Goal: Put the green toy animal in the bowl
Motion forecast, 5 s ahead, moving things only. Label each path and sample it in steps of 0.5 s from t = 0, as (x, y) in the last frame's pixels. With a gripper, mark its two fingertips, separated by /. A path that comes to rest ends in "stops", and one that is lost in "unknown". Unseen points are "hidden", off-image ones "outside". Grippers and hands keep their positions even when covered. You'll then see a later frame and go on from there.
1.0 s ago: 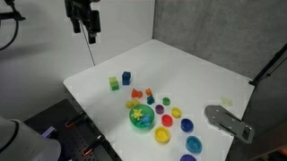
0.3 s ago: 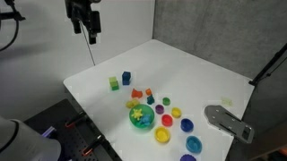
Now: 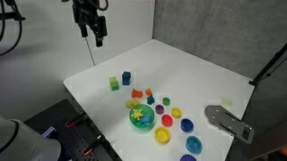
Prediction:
gripper: (98, 47)/(85, 38) (113, 56)/(101, 48) (127, 64)/(114, 57) (137, 70)/(125, 64) (140, 77)/(129, 72) (144, 85)/(134, 80) (149, 90)/(139, 85) (152, 95)/(143, 90) (155, 98)/(146, 93) (154, 98)/(150, 96) (152, 97)/(151, 96)

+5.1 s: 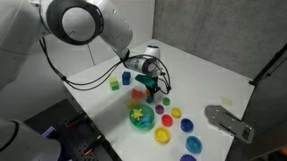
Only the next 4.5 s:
dark green toy animal: (150, 99) (151, 92) (150, 95) (148, 104) (146, 113) (145, 117) (143, 119) (142, 121) stops
gripper: (153, 96)/(151, 95) (154, 89)/(153, 88) (152, 86)/(150, 85) (149, 99)/(148, 98) (147, 110)/(146, 110) (150, 115)/(145, 112) (150, 114)/(140, 109) (141, 104)/(133, 100) (136, 86)/(128, 80) (135, 71)/(126, 64)

